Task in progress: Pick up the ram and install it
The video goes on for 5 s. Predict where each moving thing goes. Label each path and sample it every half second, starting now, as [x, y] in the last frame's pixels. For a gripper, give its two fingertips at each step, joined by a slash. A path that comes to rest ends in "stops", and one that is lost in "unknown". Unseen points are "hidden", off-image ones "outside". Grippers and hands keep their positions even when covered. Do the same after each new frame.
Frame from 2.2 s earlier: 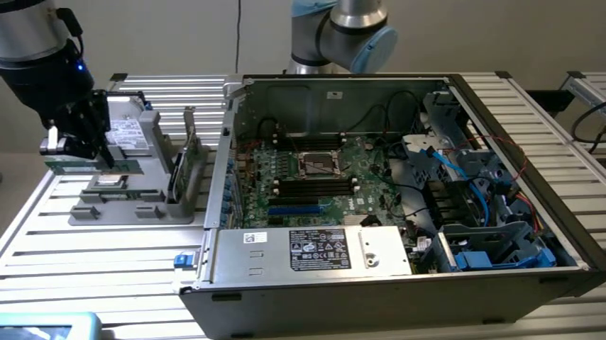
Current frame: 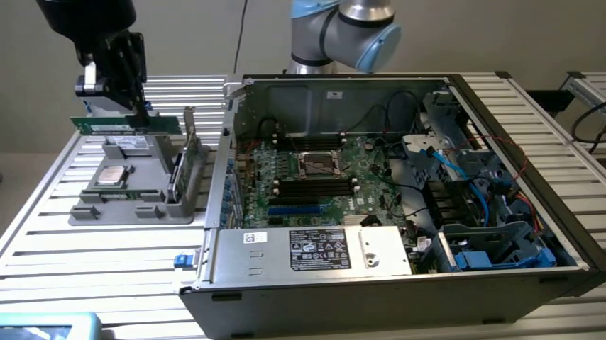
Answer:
green RAM stick: [126, 126] [142, 122] [160, 120] [178, 119] [196, 119] [214, 118] [232, 119] [250, 121] [266, 121] [281, 119] [295, 117]
gripper: [140, 124]/[139, 126] [156, 120]/[156, 121] [174, 118]/[173, 120] [192, 118]/[191, 119] [210, 117]/[210, 119] [228, 117]/[227, 119] [246, 117]/[245, 119] [263, 119]/[263, 121] [281, 121]/[281, 123] [297, 119]/[297, 121] [308, 115]/[309, 117]

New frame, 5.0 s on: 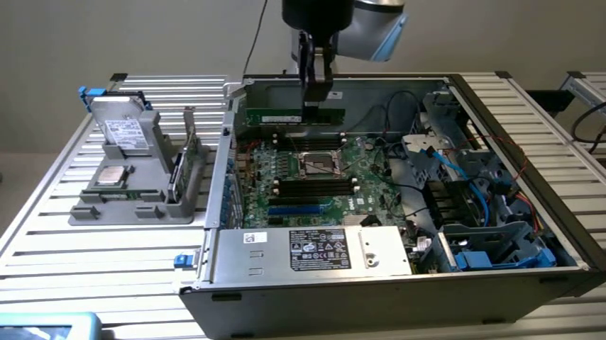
green RAM stick: [295, 117] [302, 115] [309, 112] [313, 111] [314, 109] [316, 109] [318, 110] [318, 110] stops
gripper: [308, 115]/[309, 117] [315, 112]/[315, 114] [322, 110]/[322, 111] [327, 108]/[327, 110] [328, 106]/[328, 108] [328, 106]/[328, 107] [330, 107]/[330, 108] [331, 108]/[331, 109] stops

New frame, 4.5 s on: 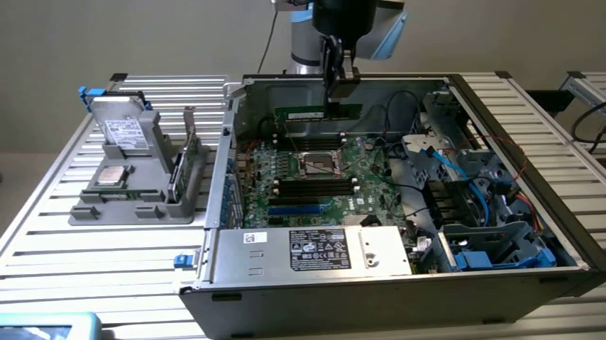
green RAM stick: [318, 113] [319, 115] [320, 118] [320, 121] [319, 124] [319, 128] [318, 131] [318, 135] [318, 139] [318, 142] [318, 146]
gripper: [330, 110]/[331, 112] [330, 112]/[331, 113] [331, 115]/[332, 116] [332, 118]/[332, 119] [332, 121]/[332, 122] [331, 124]/[331, 125] [331, 128]/[331, 129] [330, 133]/[330, 134] [330, 137]/[330, 138] [330, 141]/[330, 142] [330, 145]/[330, 146]

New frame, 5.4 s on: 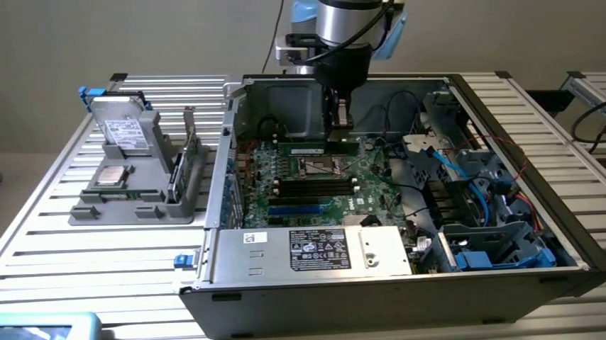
green RAM stick: [318, 149] [318, 153] [318, 156] [318, 158] [318, 161] [318, 164] [318, 166] [318, 168] [318, 170] stops
gripper: [330, 147]/[330, 149] [329, 151]/[330, 153] [329, 154]/[330, 155] [329, 157]/[330, 158] [329, 160]/[329, 161] [329, 163]/[330, 164] [329, 165]/[329, 167] [329, 167]/[329, 168] [329, 168]/[329, 170] stops

